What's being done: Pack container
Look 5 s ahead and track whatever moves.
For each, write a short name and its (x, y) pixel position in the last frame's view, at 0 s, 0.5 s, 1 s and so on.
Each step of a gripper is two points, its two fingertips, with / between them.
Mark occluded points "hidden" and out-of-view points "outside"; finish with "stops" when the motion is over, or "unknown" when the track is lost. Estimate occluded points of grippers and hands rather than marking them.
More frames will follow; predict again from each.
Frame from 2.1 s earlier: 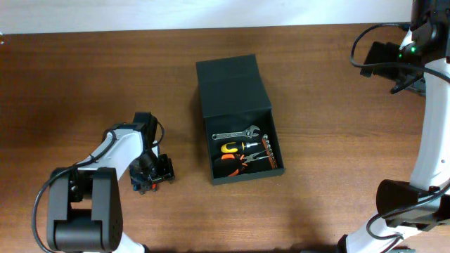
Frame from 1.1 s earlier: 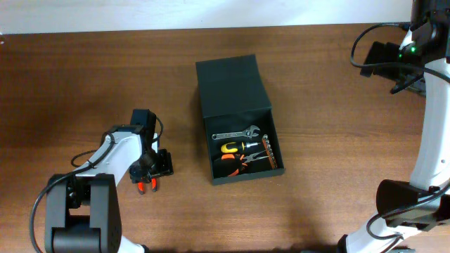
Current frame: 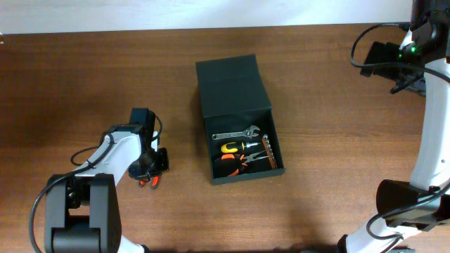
small red-handled cutting pliers: (148, 173) (148, 173) (146, 158) (143, 138) hidden hidden hidden hidden (236, 136) stops
robot's left gripper: (153, 174)/(155, 173) (153, 173)/(155, 173) (152, 164)/(154, 163) (148, 126)/(150, 126) (202, 116)/(204, 118) (233, 134)/(234, 136) (233, 137)/(233, 139) (230, 136)/(232, 142) (229, 132)/(233, 142) (220, 99)/(226, 105) (101, 115)/(122, 114)

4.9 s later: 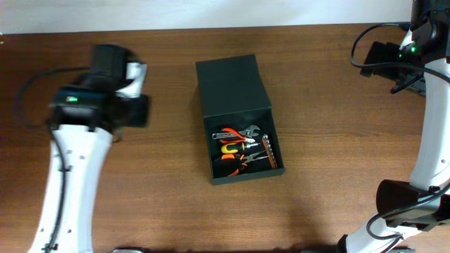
robot's left gripper: (121, 110)/(139, 111) (59, 128)/(102, 116) (59, 126)/(102, 114) (59, 126)/(102, 114) (57, 113)/(100, 101) (101, 79)/(108, 78) (153, 79)/(155, 79) (180, 96)/(180, 96) (189, 102)/(189, 102) (196, 107)/(196, 107) (197, 102)/(197, 102)
robot's right gripper: (368, 71)/(409, 86) (368, 71)/(409, 86) (367, 71)/(409, 86) (367, 71)/(409, 86) (368, 60)/(408, 75) (354, 66)/(365, 71) (320, 77)/(322, 77) (292, 83)/(292, 83) (290, 89)/(290, 89) (285, 95)/(285, 95) (279, 95)/(279, 95)

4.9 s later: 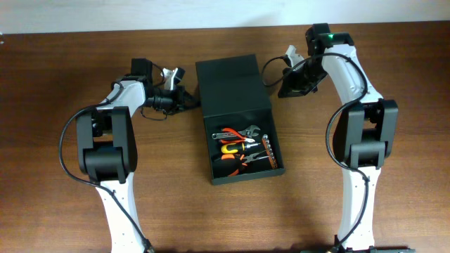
dark green box with hinged lid: (239, 119) (240, 118) (243, 112) (240, 94) (235, 94) (233, 97) (235, 107) (238, 130) (242, 153) stops
robot's left gripper: (196, 104)/(196, 104) (201, 101)/(201, 101) (210, 102)/(210, 102) (214, 83)/(214, 83) (215, 79)/(215, 79) (211, 74)/(211, 74) (208, 84)/(208, 84) (204, 103)/(204, 103) (209, 107)/(209, 107) (200, 95)/(200, 95) (184, 92)/(188, 93)
robot's right gripper: (279, 95)/(279, 95) (278, 95)/(278, 95) (277, 101)/(278, 101) (266, 94)/(266, 94) (260, 86)/(261, 87) (263, 74)/(263, 74) (273, 83)/(273, 83) (283, 86)/(283, 86) (289, 89)/(289, 89) (266, 112)/(266, 112) (244, 137)/(244, 137)

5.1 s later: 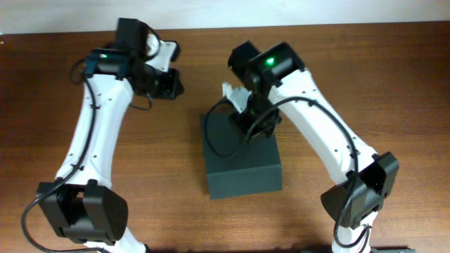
dark green box with hinged lid: (241, 152) (241, 152) (241, 152) (243, 140) (245, 128) (247, 117) (248, 118) (248, 118) (248, 118) (247, 115) (247, 108)
robot's left gripper: (175, 88)/(181, 88) (133, 68)/(143, 67) (132, 67)/(143, 66) (133, 69)/(143, 68) (133, 69)/(143, 69) (146, 64)/(157, 65) (175, 46)/(185, 51) (200, 53)/(207, 58) (223, 70)/(228, 75) (224, 73)/(229, 77) (220, 71)/(225, 76)
robot's right gripper: (245, 143)/(245, 143) (256, 181)/(256, 180) (237, 191)/(237, 190) (236, 174)/(236, 174) (254, 158)/(254, 158) (250, 149)/(251, 148) (258, 161)/(260, 160) (258, 167)/(260, 166) (253, 161)/(255, 160) (251, 148)/(253, 147) (253, 132)/(255, 131)

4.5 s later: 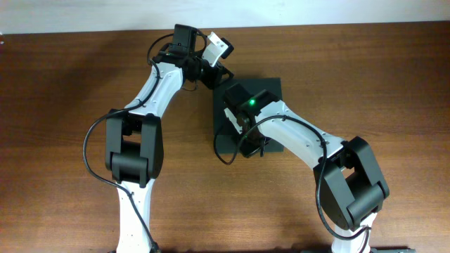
dark green box with hinged lid: (247, 115) (247, 108) (247, 101) (247, 98) (247, 98) (245, 98) (239, 98) (235, 98) stops
robot's left gripper: (224, 73)/(229, 77) (220, 71)/(225, 76) (217, 69)/(222, 73) (215, 72)/(224, 77) (184, 65)/(195, 67) (173, 46)/(186, 50) (171, 52)/(185, 55) (165, 57)/(180, 59) (97, 36)/(143, 45) (63, 60)/(119, 67) (65, 64)/(120, 71)
robot's right gripper: (251, 148)/(253, 147) (253, 132)/(255, 131) (253, 125)/(254, 124) (253, 128)/(254, 127) (277, 94)/(278, 93) (295, 101)/(296, 101) (277, 117)/(278, 116) (281, 100)/(282, 100) (328, 30)/(332, 29) (347, 48)/(403, 34) (341, 61)/(394, 49)

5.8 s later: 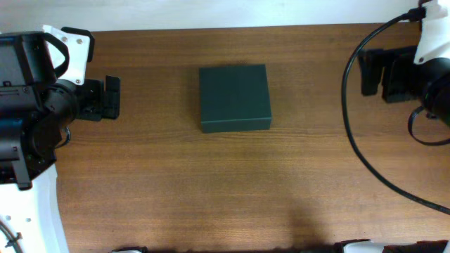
robot's left gripper: (69, 78)/(123, 84) (69, 78)/(123, 84) (69, 78)/(123, 84) (69, 78)/(123, 84) (69, 78)/(123, 84) (69, 78)/(123, 85) (67, 78)/(122, 84) (70, 124)/(126, 125) (110, 172)/(150, 172) (118, 176)/(156, 177) (118, 176)/(156, 177)
robot's right gripper: (363, 50)/(423, 42) (411, 77)/outside (351, 155)/(396, 158) (337, 160)/(377, 164) (331, 161)/(368, 164) stops

